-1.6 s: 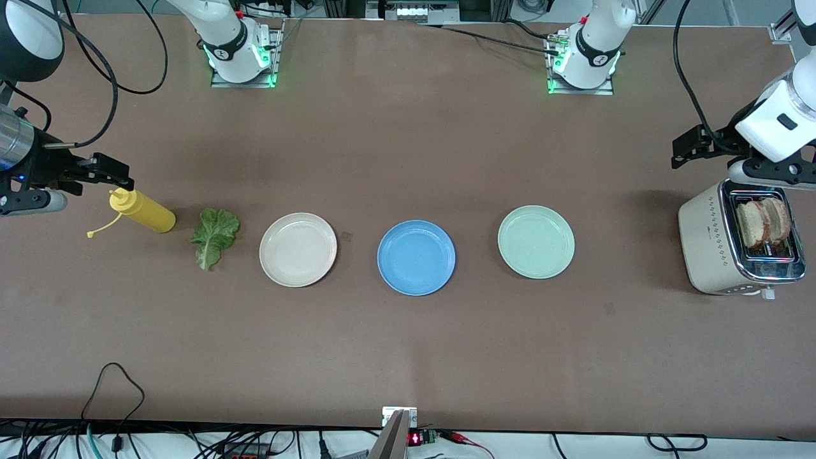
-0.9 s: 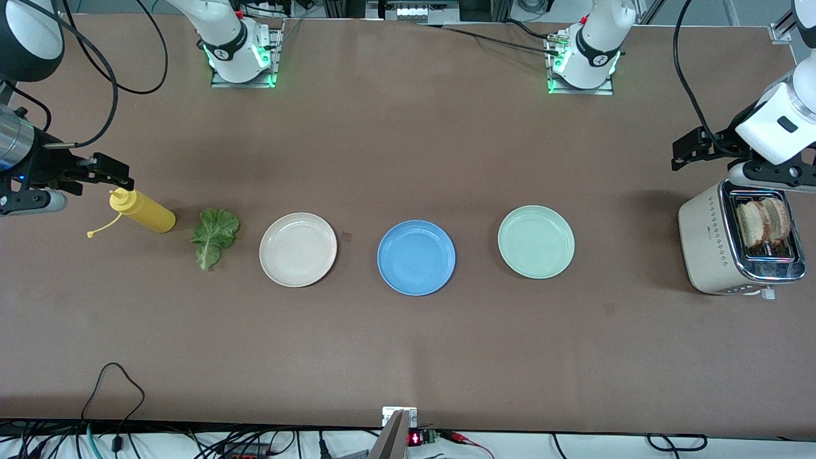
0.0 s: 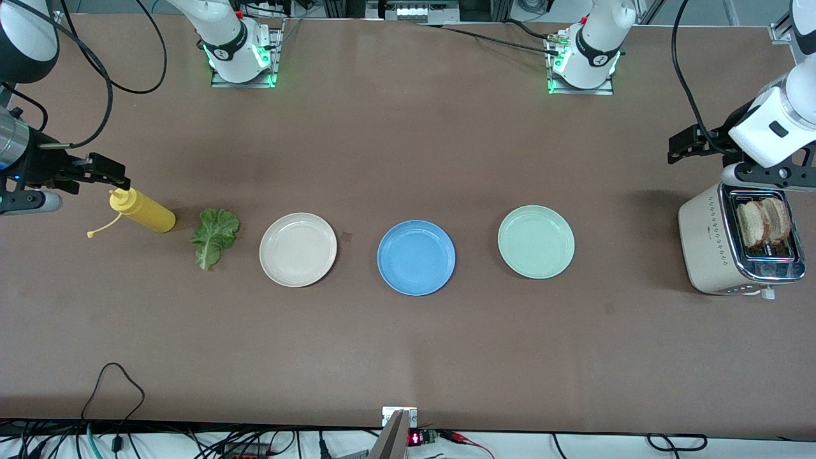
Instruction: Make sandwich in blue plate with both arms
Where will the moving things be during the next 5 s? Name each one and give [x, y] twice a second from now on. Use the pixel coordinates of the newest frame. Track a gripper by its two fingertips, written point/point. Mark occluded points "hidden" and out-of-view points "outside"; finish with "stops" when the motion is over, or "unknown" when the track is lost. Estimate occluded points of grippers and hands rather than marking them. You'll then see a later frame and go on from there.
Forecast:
bread slice: [751, 226] [751, 226] [751, 226] [751, 226] [751, 226] [751, 225] [758, 217] [734, 198] [611, 195] [494, 201] [428, 243]
robot's left gripper: [670, 160]/[721, 164] [670, 162]/[718, 165] [712, 194]/[763, 195] [737, 214]/[781, 218] [742, 218]/[775, 221] [749, 221]/[761, 222] [760, 212]/[763, 212] [766, 181]/[770, 182] [629, 185]/[632, 186] [502, 191]/[504, 192] [443, 236]/[445, 236]
robot's right gripper: [79, 190]/[126, 186] [69, 190]/[115, 189] [67, 191]/[112, 189] [71, 193]/[116, 192] [88, 199]/[132, 196] [105, 205]/[147, 203] [147, 234]/[185, 233] [180, 245]/[214, 245] [187, 251]/[219, 253] stops

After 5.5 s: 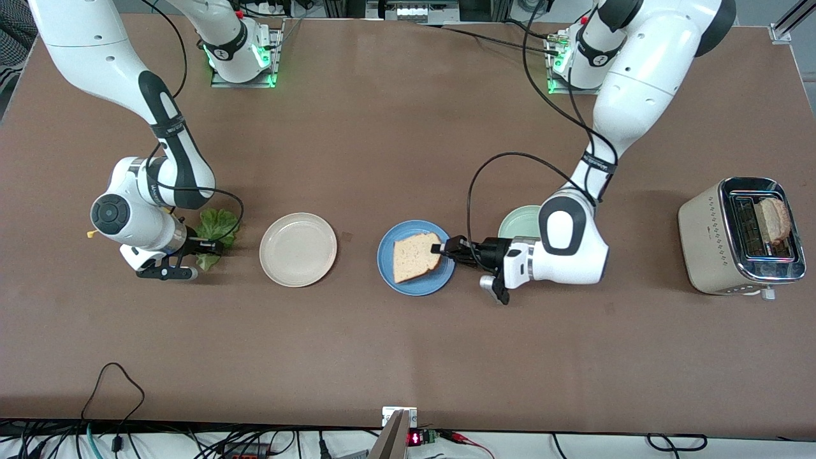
green lettuce leaf: [216, 236] [218, 233] [221, 230] [223, 227] [261, 229] [346, 236] [403, 250] [419, 256] stops
robot's left gripper: [430, 249]/[431, 250] [423, 242]/[425, 245] [453, 232]/[464, 249] [509, 211]/[529, 234] [577, 217]/[607, 246] [644, 191]/[693, 216] [658, 186]/[713, 198] [655, 182]/[710, 194] stops
robot's right gripper: [193, 252]/[217, 253] [204, 253]/[209, 253] [206, 253]/[208, 253] [202, 253]/[204, 253] [234, 242]/[236, 242] [327, 244]/[328, 245] [381, 256]/[382, 258] [395, 259]/[396, 260] [392, 252]/[400, 268] [325, 235]/[348, 262] [221, 205]/[256, 222]

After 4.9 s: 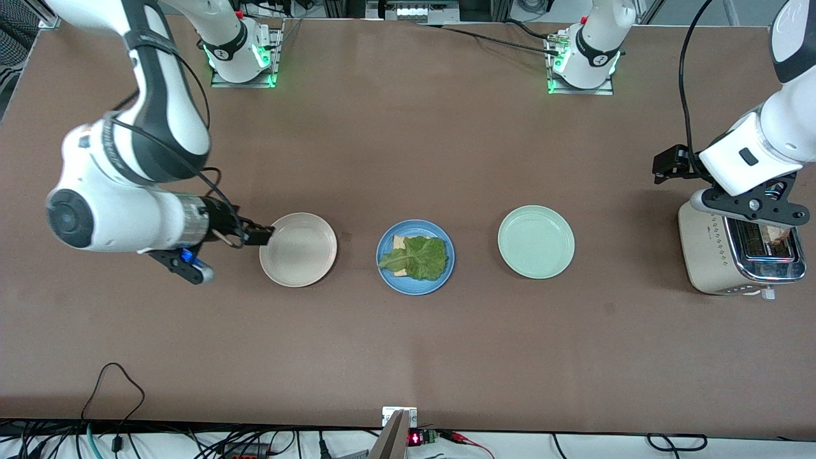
yellow mustard bottle: hidden [144, 210] [144, 210] [144, 210] [144, 210] [144, 210] [144, 210] [144, 211] [145, 213] [149, 219] [165, 226]
robot's right gripper: [239, 212]/[272, 231] [159, 184]/[198, 191] [97, 162]/[131, 150] [50, 163]/[73, 131] [65, 185]/[78, 148] [81, 199]/[92, 163] [110, 209]/[120, 176] [131, 223]/[140, 191] [149, 234]/[157, 202] [163, 241]/[170, 211] [176, 250]/[181, 228]

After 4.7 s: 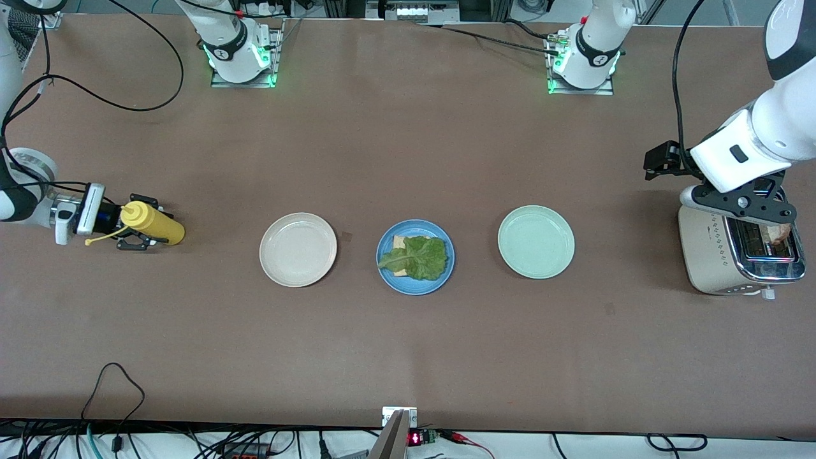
yellow mustard bottle: [153, 223] [176, 230] [200, 236] [266, 233] [314, 224] [324, 231] [327, 240] [264, 243] [166, 224] [115, 210] [126, 212]
robot's right gripper: [170, 240]/[175, 218] [174, 259]/[179, 236] [194, 263]/[197, 239] [246, 255]/[251, 231] [305, 239]/[310, 217] [318, 250]/[322, 229] [316, 256]/[320, 235] [251, 265]/[259, 242] [155, 248]/[156, 223] [125, 228]/[127, 206] [146, 228]/[149, 208]

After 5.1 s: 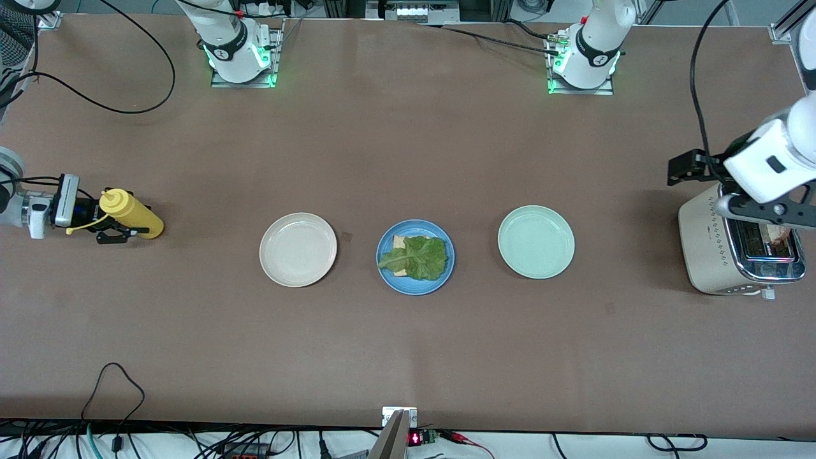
bread slice: [773, 222] [773, 222] [773, 222] [773, 222] [775, 218] [779, 210] [754, 198] [639, 202] [543, 219] [447, 235] [416, 244]
robot's left gripper: [670, 181]/[723, 189] [712, 202]/[764, 204] [762, 222]/[812, 227] [766, 216]/[800, 220] [767, 219]/[775, 221] [797, 197]/[805, 198] [776, 191]/[784, 193] [638, 182]/[642, 185] [516, 195]/[518, 198] [436, 232]/[437, 234] [427, 240]/[428, 242]
robot's right gripper: [151, 229]/[153, 210] [155, 231]/[158, 209] [135, 233]/[141, 203] [65, 238]/[76, 205] outside/[6, 201] [36, 239]/[67, 191] [73, 214]/[122, 185] [30, 198]/[82, 181] [47, 192]/[94, 178] [58, 198]/[110, 194] [61, 188]/[112, 185]

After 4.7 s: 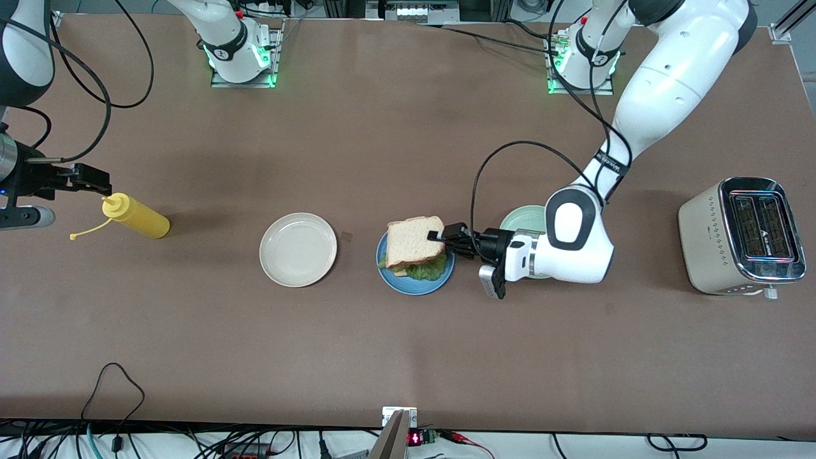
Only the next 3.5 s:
robot's left gripper: [427, 235]/[428, 237] [427, 243]/[429, 245] [432, 250]/[441, 264] [482, 234]/[498, 259] [569, 204]/[597, 233] [650, 161]/[701, 183] [663, 154]/[717, 165] [664, 150]/[717, 161]

